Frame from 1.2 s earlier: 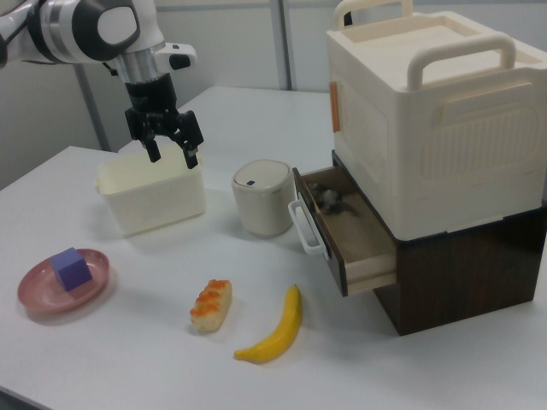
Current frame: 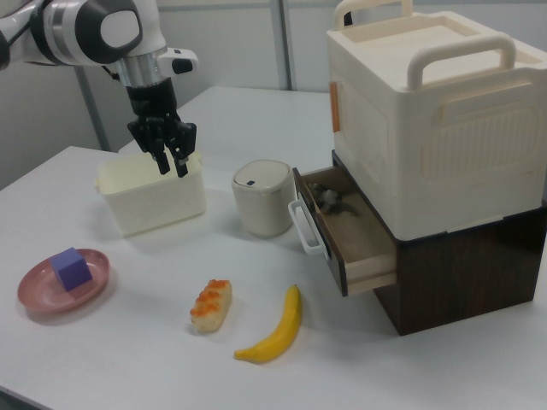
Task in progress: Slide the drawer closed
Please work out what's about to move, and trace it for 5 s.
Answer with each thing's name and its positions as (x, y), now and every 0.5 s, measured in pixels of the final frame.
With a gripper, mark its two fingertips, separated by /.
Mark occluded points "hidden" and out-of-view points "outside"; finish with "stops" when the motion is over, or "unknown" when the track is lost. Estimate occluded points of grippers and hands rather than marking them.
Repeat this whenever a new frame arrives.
dark wooden drawer with white handle: (373, 217) (373, 217) (373, 217) (373, 217) (376, 216) (380, 216) (387, 214) (407, 210) (422, 206) stops
robot gripper: (165, 173)/(182, 176) (169, 175)/(176, 175) (190, 190)/(195, 190) (214, 208)/(218, 208) (242, 222)/(247, 221) (272, 234)/(276, 235) (301, 243)/(305, 244) (325, 240)/(328, 240) (339, 235)/(342, 236) (316, 228)/(320, 228) (284, 216)/(292, 216)

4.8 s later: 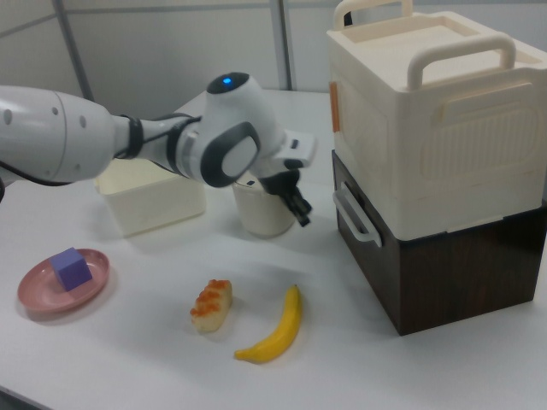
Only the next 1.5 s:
robot gripper: (303, 224)/(307, 223) (256, 203)/(268, 205) (209, 182)/(230, 186) (179, 168)/(205, 174)

